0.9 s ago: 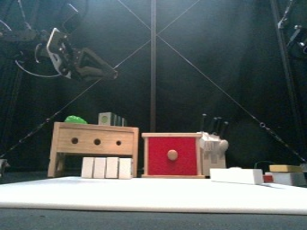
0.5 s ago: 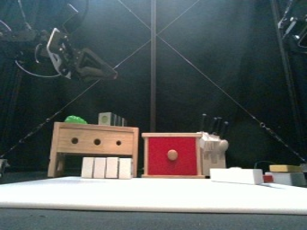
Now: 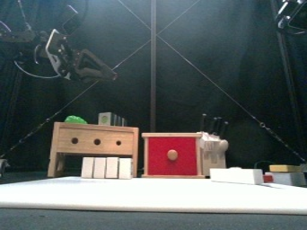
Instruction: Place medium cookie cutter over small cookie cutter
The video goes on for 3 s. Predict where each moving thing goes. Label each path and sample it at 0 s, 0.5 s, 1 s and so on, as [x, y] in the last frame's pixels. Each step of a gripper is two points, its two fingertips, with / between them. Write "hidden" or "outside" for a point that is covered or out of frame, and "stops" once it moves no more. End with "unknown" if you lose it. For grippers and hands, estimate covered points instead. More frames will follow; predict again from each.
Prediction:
left gripper: [115, 79]/[117, 74] [114, 80]/[116, 75] [114, 81]/[116, 76] [113, 82]/[115, 77] [112, 83]/[115, 77] [111, 85]/[114, 79] [111, 85]/[114, 79]

